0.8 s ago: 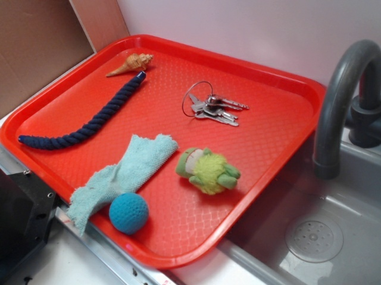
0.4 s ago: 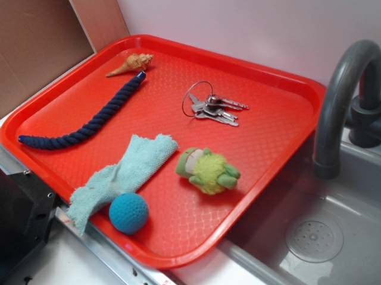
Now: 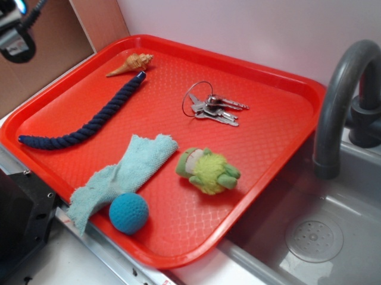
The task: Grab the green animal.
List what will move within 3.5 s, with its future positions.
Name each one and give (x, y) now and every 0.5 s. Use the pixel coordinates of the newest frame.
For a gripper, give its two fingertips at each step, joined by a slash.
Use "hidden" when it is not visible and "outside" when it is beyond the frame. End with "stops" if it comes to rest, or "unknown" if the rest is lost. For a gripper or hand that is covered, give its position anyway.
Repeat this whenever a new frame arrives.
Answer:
green plush animal: (208, 171) (208, 171) (208, 171) (208, 171) (211, 172) (189, 139) (146, 84) (112, 40)
robot's right gripper: (11, 24)/(20, 54) (107, 50)/(86, 90) (162, 89)/(121, 126) (198, 131)/(157, 166) (209, 163)/(175, 200) (218, 175)/(193, 206) (180, 148)/(166, 176) (79, 48)/(81, 70)

